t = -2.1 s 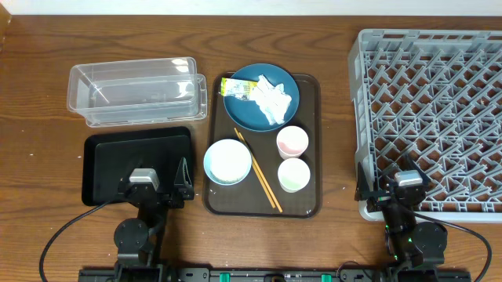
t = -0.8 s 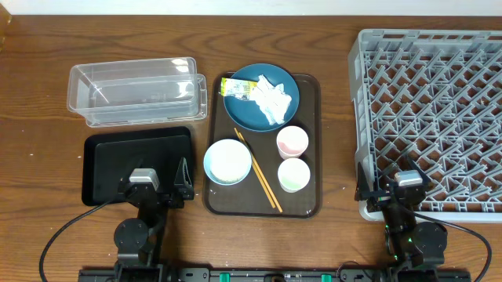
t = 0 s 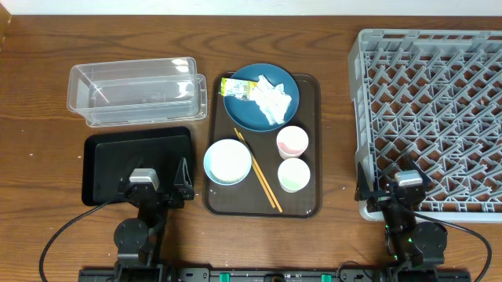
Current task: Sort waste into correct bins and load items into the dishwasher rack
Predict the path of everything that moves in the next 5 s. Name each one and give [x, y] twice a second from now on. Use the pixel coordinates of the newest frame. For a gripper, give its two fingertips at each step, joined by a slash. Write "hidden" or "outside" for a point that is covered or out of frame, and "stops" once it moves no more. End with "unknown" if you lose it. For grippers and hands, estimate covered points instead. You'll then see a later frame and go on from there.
crumpled white napkin: [271, 99] [271, 99] [271, 99] [271, 99] [271, 99] [271, 99] [271, 99] [273, 100] [268, 99] [249, 95] [246, 98]
yellow-green snack wrapper: [244, 89] [244, 89] [244, 89] [244, 89] hidden hidden [244, 89] [244, 89] [245, 88] [251, 89] [260, 94]
robot's left gripper: [144, 161]/[183, 160] [145, 164]/[183, 162] [153, 161]/[191, 156] [157, 166]/[195, 158] [190, 85]/[227, 84] [252, 80]/[282, 85] [256, 98]/[280, 101] [258, 102]/[271, 104] [263, 100]/[264, 100] [210, 61]/[211, 61] [157, 63]/[170, 60]
robot's right gripper: [359, 163]/[403, 157] [360, 163]/[402, 158] [366, 154]/[409, 152] [363, 150]/[406, 149] [362, 152]/[405, 151] stops

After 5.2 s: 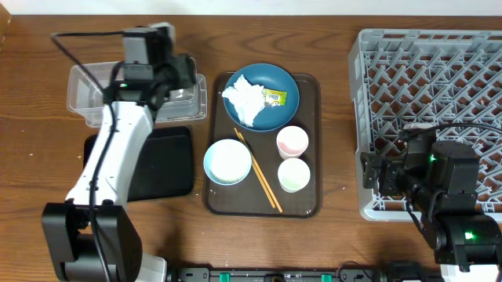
crumpled white napkin: [246, 99] [246, 99] [246, 99] hidden hidden hidden hidden [167, 95] stops
robot's left gripper: [176, 68]/[196, 65] [241, 95]/[262, 98] [254, 107]/[255, 107] [213, 71]/[214, 71] [152, 68]/[173, 63] [201, 82]/[230, 71] [179, 74]/[208, 61] [182, 73]/[215, 57] [222, 92]/[255, 78] [227, 69]/[263, 55] [239, 93]/[271, 79]

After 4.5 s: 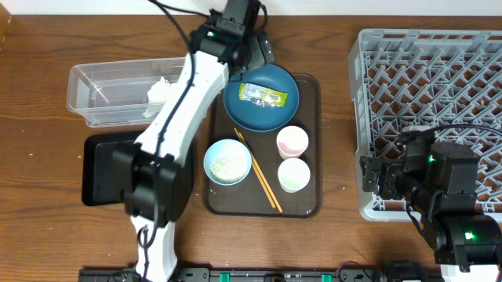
yellow-green snack wrapper: [264, 96] [264, 96] [265, 99] [267, 107] [238, 109] [213, 103] [188, 97] [169, 92] stops
robot's left gripper: [227, 69]/[263, 55] [239, 93]/[271, 79] [247, 103]/[274, 92] [255, 102]/[264, 99] [234, 96]/[235, 96] [160, 64]/[162, 63] [130, 73]/[154, 62] [125, 108]/[157, 98] [128, 144]/[160, 136] [191, 141]/[225, 143] [252, 159]/[281, 169]
robot's right gripper: [361, 159]/[404, 158] [361, 159]/[404, 158] [361, 159]/[404, 158] [361, 160]/[404, 159] [361, 160]/[404, 159] [361, 160]/[404, 159] [361, 160]/[404, 159] [361, 161]/[404, 160] [362, 163]/[405, 162] [399, 166]/[445, 181] [402, 170]/[448, 187]

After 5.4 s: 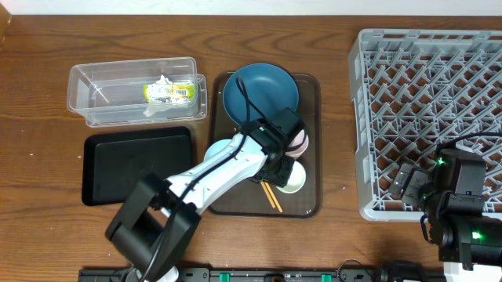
pale green cup: [290, 176] [290, 157] [290, 138] [295, 126] [316, 139] [332, 142] [389, 135] [446, 129] [493, 148] [494, 169] [490, 172]
robot's left gripper: [269, 176]/[281, 179] [274, 180]/[275, 181] [262, 122]/[262, 122] [289, 133]/[290, 132] [311, 145]/[312, 144] [314, 149]/[317, 148] [265, 158]/[284, 154] [181, 145]/[206, 139] [178, 146]/[204, 139] [178, 148]/[204, 141] [192, 128]/[219, 125]
robot's right gripper: [402, 171]/[448, 188] [400, 171]/[446, 187] [346, 159]/[381, 151] [324, 166]/[332, 140] [325, 163]/[330, 137] [326, 158]/[328, 143] [331, 150]/[341, 142] [428, 127]/[452, 136] outside outside [484, 124]/outside

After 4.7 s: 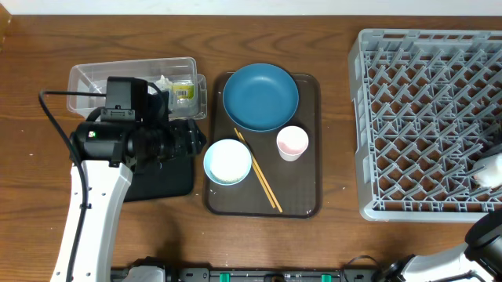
pale pink cup: [292, 143] [292, 143] [292, 143] [290, 153] [287, 122] [303, 114] [310, 117] [310, 116] [309, 113] [334, 119] [447, 104]
robot's left gripper: [177, 147]/[204, 140] [218, 119]/[246, 122] [265, 138]/[289, 144] [277, 151]/[279, 151] [267, 123]/[267, 123] [294, 118]/[294, 118] [300, 122]/[300, 121] [300, 120]/[300, 120] [299, 118]/[302, 116] [261, 149]/[275, 145] [201, 138]/[221, 136]
robot's right gripper: [500, 143]/outside [451, 111]/[482, 135] [394, 120]/[430, 131] [389, 128]/[426, 139] [387, 123]/[426, 131] [314, 131]/[329, 117] [303, 133]/[312, 117] [307, 131]/[316, 117] [310, 129]/[318, 117] [334, 134]/[351, 129] [441, 112]/[468, 121]

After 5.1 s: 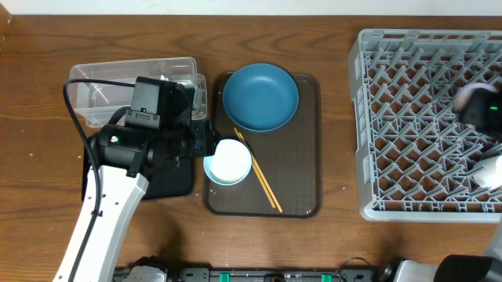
pale pink cup: [474, 99] hidden hidden [500, 144] hidden hidden hidden hidden hidden hidden hidden
light blue bowl of rice: [227, 162] [227, 162] [227, 162] [227, 162] [227, 162] [227, 162] [227, 162] [227, 162] [227, 162] [224, 160] [210, 154]
robot's left gripper: [198, 138]/[218, 137] [197, 141]/[217, 140] [197, 141]/[217, 140] [197, 141]/[217, 140] [197, 141]/[217, 140] [196, 141]/[218, 139] [189, 141]/[212, 139] [219, 141]/[240, 142] [241, 161]/[258, 164] [248, 171]/[250, 171] [218, 146]/[219, 146]
robot's right gripper: [468, 112]/[495, 125] outside outside outside outside [497, 96]/outside [393, 96]/[422, 104] [367, 133]/[399, 134] [366, 145]/[398, 145] stops

